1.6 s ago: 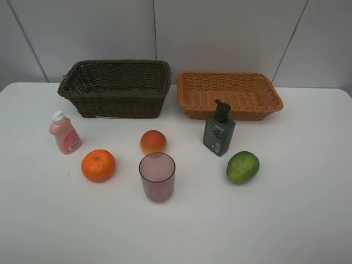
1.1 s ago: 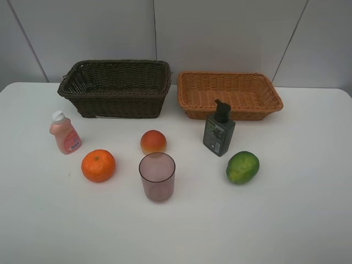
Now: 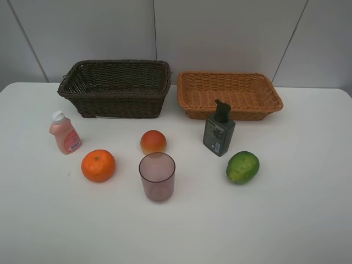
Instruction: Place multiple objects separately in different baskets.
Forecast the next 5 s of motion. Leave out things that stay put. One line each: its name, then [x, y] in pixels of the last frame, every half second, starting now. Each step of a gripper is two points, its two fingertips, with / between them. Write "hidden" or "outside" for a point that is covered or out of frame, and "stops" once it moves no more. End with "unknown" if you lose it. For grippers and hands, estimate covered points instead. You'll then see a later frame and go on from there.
black robot gripper: outside outside outside outside outside [295, 96]/[322, 85] [242, 107]/[274, 89] [225, 115]/[255, 96] [219, 123]/[245, 103] [216, 128]/[240, 109] [213, 132]/[237, 114]

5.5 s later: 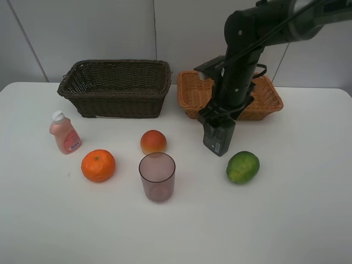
dark green pump bottle: [219, 131] [219, 131] [219, 131] [219, 131] [219, 131] [219, 131] [221, 128] [225, 119] [210, 98] [171, 64] [150, 53]
black robot gripper: [211, 137]/[234, 120] [210, 139]/[232, 122] [209, 141]/[231, 124] [210, 141]/[230, 124] [215, 136]/[226, 127] [215, 136]/[226, 127] [217, 133]/[228, 123] [221, 124]/[233, 114] [204, 102]/[217, 93] [165, 69]/[177, 61] [143, 59]/[155, 51]

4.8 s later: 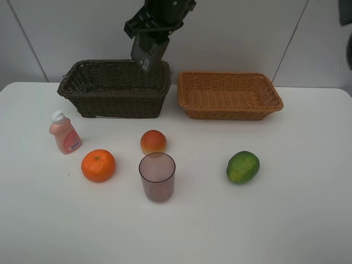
dark green pump bottle: [151, 46] [148, 60] [146, 73] [146, 80] [146, 85] stops
black robot gripper: [145, 51]/[157, 44] [140, 67]/[152, 59] [136, 83]/[148, 75] [137, 87]/[148, 78] [135, 81]/[148, 73] [133, 78]/[148, 70] [132, 65]/[147, 56] [150, 67]/[175, 57] [168, 69]/[202, 59] [191, 86]/[234, 79] [212, 121]/[257, 125]

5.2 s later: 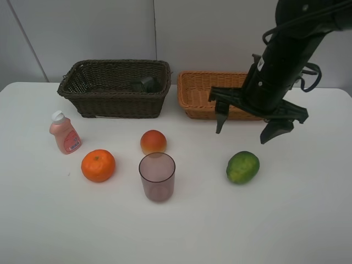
green mango: [243, 167] [243, 167] [243, 167] [242, 167] [242, 167] [242, 168] [241, 168] [241, 168] [240, 168] [240, 159] [241, 143]
black robot gripper: [218, 133]/[262, 144] [221, 143]/[262, 161] [220, 152]/[260, 170] [223, 155]/[261, 172] [225, 158]/[261, 174] [224, 162]/[258, 176] [223, 165]/[255, 179] [223, 167]/[254, 179] [223, 168]/[253, 178] [223, 159]/[254, 167] [223, 145]/[254, 145]

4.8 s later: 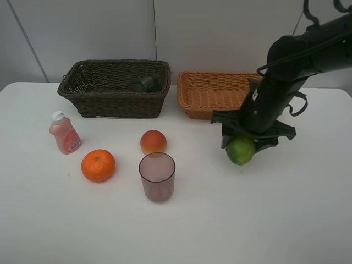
green mango: [241, 148] [240, 136] [245, 97] [255, 70] [262, 71] [253, 74] [248, 80] [244, 86] [242, 89] stops
black robot gripper: [223, 148]/[255, 153] [222, 142]/[254, 133] [226, 99]/[257, 92] [238, 69]/[267, 66] [247, 69]/[274, 68] [238, 72]/[264, 71] [235, 79]/[259, 78] [232, 84]/[256, 83] [231, 84]/[259, 82] [230, 81]/[259, 79] [229, 74]/[260, 72]

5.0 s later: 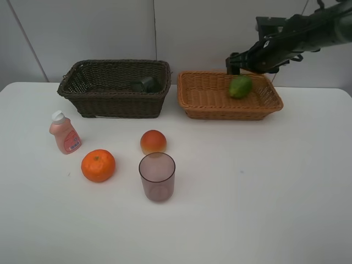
black robot gripper: [229, 74]/[260, 72] [237, 55]/[270, 54] [255, 40]/[294, 37] [280, 52]/[323, 48] [297, 69]/[332, 72] [306, 81]/[338, 88] outside outside outside outside outside

